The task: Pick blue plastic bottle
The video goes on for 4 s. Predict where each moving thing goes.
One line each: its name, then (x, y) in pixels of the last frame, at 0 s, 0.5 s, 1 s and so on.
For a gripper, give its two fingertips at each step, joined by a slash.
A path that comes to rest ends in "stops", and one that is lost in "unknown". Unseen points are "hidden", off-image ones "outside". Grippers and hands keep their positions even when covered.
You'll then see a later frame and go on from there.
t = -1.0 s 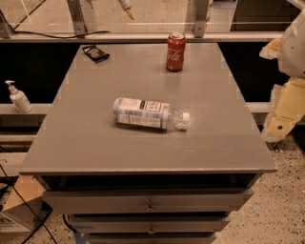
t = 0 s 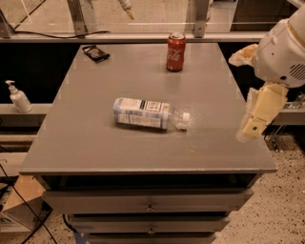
clear plastic bottle with blue label: (149, 114) (149, 114) (149, 114) (149, 114) (149, 114) (149, 114) (149, 112) (152, 101) (164, 74)
robot gripper: (242, 139)/(230, 61) (223, 142)/(209, 68) (205, 144)/(194, 76) (187, 145)/(181, 82) (168, 143)/(168, 87) (154, 143)/(155, 95) (152, 132)/(154, 98) (159, 114)/(161, 87) (173, 89)/(173, 58)

